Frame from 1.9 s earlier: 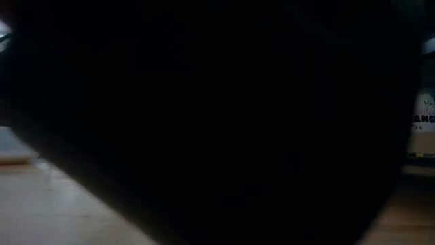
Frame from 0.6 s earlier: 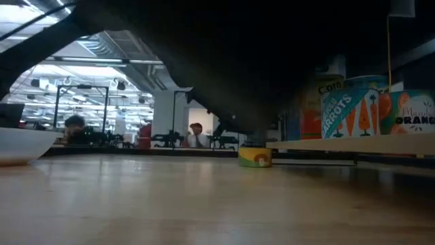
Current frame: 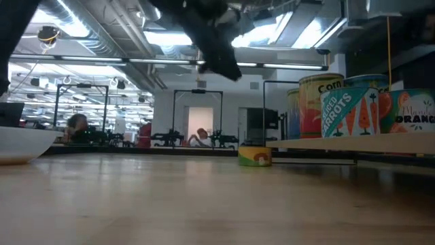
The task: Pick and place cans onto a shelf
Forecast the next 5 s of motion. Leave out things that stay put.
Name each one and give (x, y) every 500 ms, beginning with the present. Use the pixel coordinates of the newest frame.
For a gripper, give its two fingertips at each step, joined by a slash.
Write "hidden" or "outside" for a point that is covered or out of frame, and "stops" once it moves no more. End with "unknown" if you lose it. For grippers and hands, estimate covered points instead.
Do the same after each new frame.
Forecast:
light blue can: hidden (413, 24) (423, 56) (431, 81) (434, 82) (434, 91) (434, 96) (434, 97) hidden hidden hidden
robot's left gripper: (239, 81)/(242, 78) (259, 42)/(261, 38) (288, 26)/(292, 18) (337, 52)/(345, 44) (339, 50)/(347, 41) stops
robot's right gripper: outside outside/(428, 31) outside outside outside outside outside outside outside outside outside

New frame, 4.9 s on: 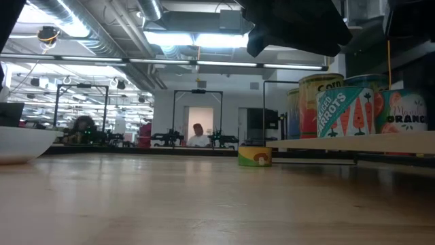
robot's left gripper: (339, 49)/(347, 40) (337, 51)/(346, 42) (338, 50)/(346, 41) (333, 42)/(341, 33) outside outside outside stops

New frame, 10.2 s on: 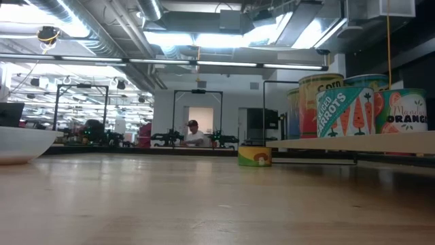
robot's left gripper: outside outside outside outside outside outside outside (269, 21)/(274, 15) (265, 80)/(271, 77) (263, 123)/(269, 123) (261, 145)/(267, 146)

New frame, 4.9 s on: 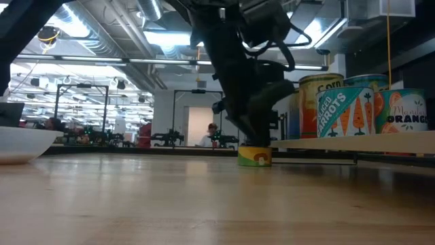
yellow and green mushroom can: (255, 157) (249, 156) (245, 147) (240, 139) (270, 103) (323, 49) (373, 14) (396, 41) (397, 61) (395, 84) (392, 92)
robot's left gripper: (262, 144)/(267, 145) (258, 150)/(263, 151) (256, 152)/(257, 152) (249, 147)/(249, 147) (259, 88)/(259, 88) (302, 21)/(302, 21) outside (403, 11)/(403, 11) (409, 38)/(409, 38) (399, 59)/(399, 58) (392, 66)/(393, 65)
robot's right gripper: outside outside outside outside outside outside outside outside outside/(398, 9) (432, 35)/(398, 43) (432, 43)/(398, 50)

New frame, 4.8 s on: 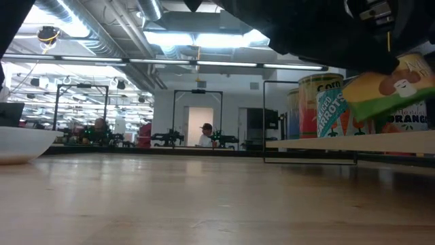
yellow and green mushroom can: (392, 88) (393, 98) (393, 106) (393, 106) (393, 106) (396, 103) (400, 99) (405, 102) (410, 109) (413, 109) (417, 110)
robot's left gripper: (393, 65)/(394, 65) (392, 66)/(393, 65) (390, 69)/(390, 68) (373, 25)/(373, 25) (301, 94)/(301, 94) (322, 111)/(322, 111) (343, 100)/(343, 100) (360, 85)/(360, 85) (364, 81)/(364, 81) (356, 108)/(356, 108) (356, 104)/(356, 104)
robot's right gripper: (432, 43)/(398, 50) (432, 43)/(398, 50) outside/(403, 50) outside outside/(424, 44) outside/(427, 86) outside/(429, 103) outside/(433, 93) outside outside outside

